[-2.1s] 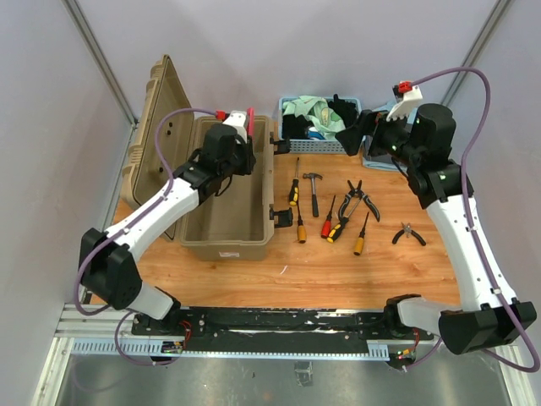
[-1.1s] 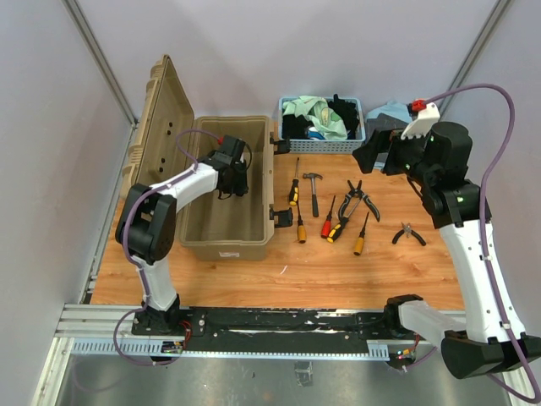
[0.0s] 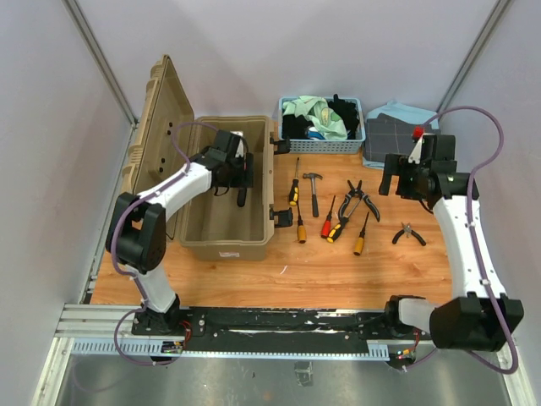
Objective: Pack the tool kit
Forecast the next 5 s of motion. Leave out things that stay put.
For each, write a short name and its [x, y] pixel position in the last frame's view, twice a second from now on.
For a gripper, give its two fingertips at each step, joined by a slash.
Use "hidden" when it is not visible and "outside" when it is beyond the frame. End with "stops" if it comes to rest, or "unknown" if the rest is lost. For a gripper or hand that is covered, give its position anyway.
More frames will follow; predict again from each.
small black pliers: [408, 234] [408, 234] [408, 234] [408, 232] [403, 209] [381, 157] [352, 132] [337, 133] [331, 139] [327, 140] [323, 138]
robot's left gripper: [233, 183]/[252, 183] [248, 150]/[271, 155] [255, 149]/[276, 155] [256, 147]/[277, 153] [256, 147]/[277, 153] [260, 139]/[278, 145] [294, 123]/[302, 136] [309, 117]/[317, 130] [320, 128]/[324, 152] [327, 129]/[330, 152] [331, 139]/[331, 144]
robot's right gripper: [381, 188]/[413, 193] [392, 215]/[421, 220] [393, 235]/[407, 240] [395, 232]/[406, 237] [396, 231]/[398, 232] [375, 146]/[377, 148] [357, 122]/[356, 124] [333, 132]/[332, 133] [332, 137]/[331, 138] [325, 141]/[325, 143] [324, 143]/[324, 144]

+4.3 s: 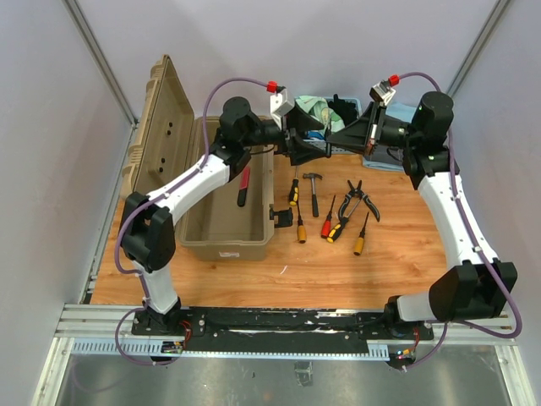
small black pliers: [328, 141] [325, 139] [321, 136] [313, 126] [268, 128] [235, 153] [241, 161] [247, 158] [249, 168] stops
robot's left gripper: [323, 127]/[327, 152] [331, 137]/[332, 147] [331, 140]/[331, 143] [309, 126]/[311, 128] [254, 133]/[257, 135] [219, 157]/[222, 158] [230, 166]/[232, 167] [234, 163]/[236, 165] [229, 164]/[239, 169] [228, 117]/[244, 124] [245, 107]/[264, 116]
robot's right gripper: [328, 140]/[328, 141] [325, 142]/[325, 143] [324, 142]/[324, 145] [331, 133]/[336, 141] [344, 138]/[355, 146] [351, 144]/[362, 152] [351, 150]/[366, 159] [359, 154]/[376, 163] [361, 155]/[377, 163] [350, 183]/[378, 186] [326, 174]/[352, 174]

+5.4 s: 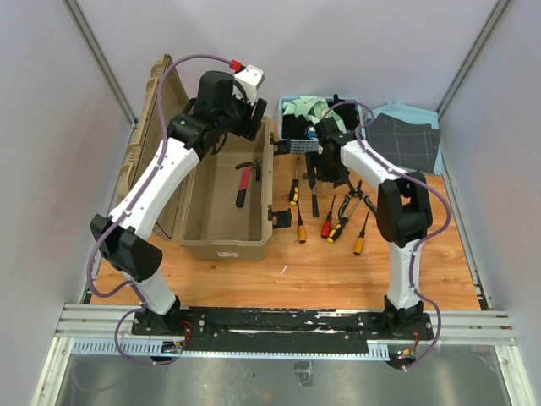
small claw hammer: [314, 194] [314, 194] [314, 194] [314, 194] [314, 195] [336, 150] [289, 155] [248, 168] [247, 179] [241, 194] [238, 203]
robot's left gripper: [241, 114]/[260, 124] [239, 112]/[259, 121] [239, 112]/[260, 122] [239, 112]/[260, 122] [240, 112]/[261, 122] [226, 108]/[249, 117] [201, 84]/[235, 92] [189, 80]/[226, 87] stops
robot's right gripper: [313, 187]/[334, 186] [315, 201]/[326, 199] [309, 200]/[324, 198] [305, 190]/[318, 188] [315, 189]/[316, 189] [336, 146]/[337, 146] [278, 132]/[280, 132] [244, 157]/[246, 157] [249, 170]/[251, 170] [240, 177]/[241, 177] [236, 190]/[237, 189]

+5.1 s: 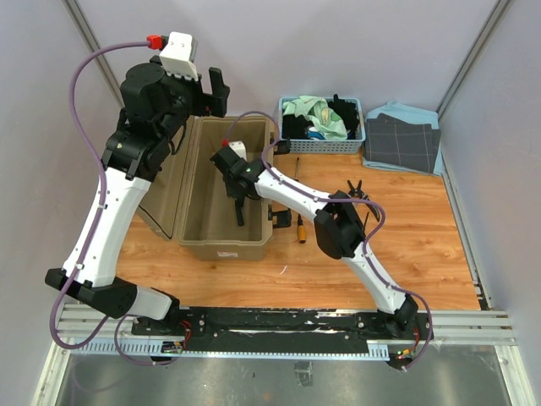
large black and grey pliers: [358, 200] [358, 200] [358, 200] [358, 200] [358, 200] [358, 200] [359, 199] [359, 197] [368, 154] [304, 127] [268, 146]
robot's left gripper: [191, 79]/[227, 85] [191, 78]/[228, 85] [193, 80]/[229, 87] [200, 88]/[234, 97] [203, 90]/[236, 98] [206, 91]/[239, 100] [207, 91]/[240, 100] [210, 90]/[243, 100] [202, 92]/[236, 101] [192, 100]/[225, 104] [165, 97]/[201, 96]
robot's right gripper: [236, 193]/[237, 192] [229, 197]/[243, 194] [243, 130]/[266, 127] [360, 157]/[388, 158] [364, 207]/[385, 205] [365, 201]/[381, 195] [368, 205]/[381, 200] [370, 204]/[372, 203] [381, 165]/[383, 164] [321, 128]/[323, 127] [253, 153]/[255, 152]

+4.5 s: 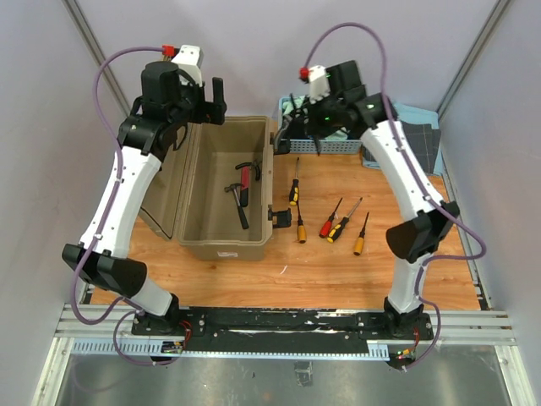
large black and grey pliers: [298, 124] [265, 148] [233, 172] [225, 187] [227, 197] [229, 202] stops
orange-handled screwdriver: [361, 236] hidden hidden hidden [361, 236] hidden [361, 236] [361, 236] [361, 236] [363, 202] [355, 144]
robot's left gripper: [191, 100]/[224, 104] [164, 97]/[200, 96] [163, 97]/[199, 96] [164, 97]/[200, 96] [165, 96]/[200, 95] [167, 96]/[202, 95] [170, 99]/[205, 98] [178, 101]/[211, 101] stops
robot's right gripper: [312, 131]/[314, 130] [250, 155]/[251, 153] [236, 174]/[238, 173] [238, 196]/[240, 195] [238, 201]/[243, 198] [233, 192]/[241, 186] [336, 136]/[361, 133] [358, 227]/[381, 229] [352, 237]/[370, 242] [360, 242]/[362, 243] [358, 138]/[362, 139]

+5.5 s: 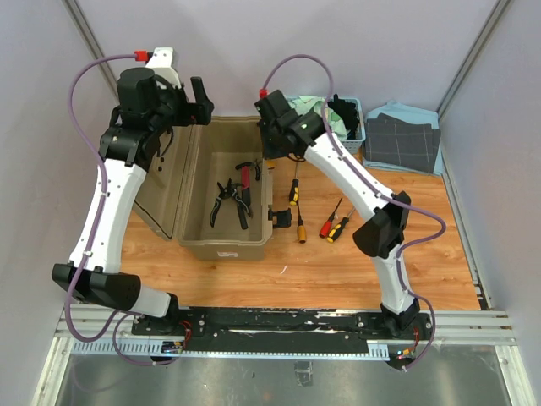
orange-handled screwdriver: [267, 145] [245, 171] [241, 190] [238, 201] [229, 207] [225, 208] stops
yellow and black screwdriver: [343, 222] [343, 222] [343, 222] [343, 222] hidden [343, 222] [343, 222] [344, 222] [346, 223] [342, 199] [303, 122]
robot's left gripper: [178, 103]/[211, 103] [174, 101]/[207, 100] [172, 102]/[206, 101] [172, 102]/[206, 101] [172, 102]/[206, 101] [185, 121]/[216, 121] [212, 145]/[240, 150] [214, 149]/[241, 154] [214, 149]/[241, 154] [211, 145]/[240, 151] [199, 127]/[230, 134]
robot's right gripper: [269, 154]/[273, 153] [246, 178]/[250, 177] [238, 199]/[242, 198] [240, 208]/[243, 207] [230, 194]/[249, 187] [319, 140]/[350, 141] [343, 224]/[367, 224] [336, 226]/[357, 230] [339, 230]/[345, 232] [344, 202]/[348, 204] [290, 138]/[295, 138]

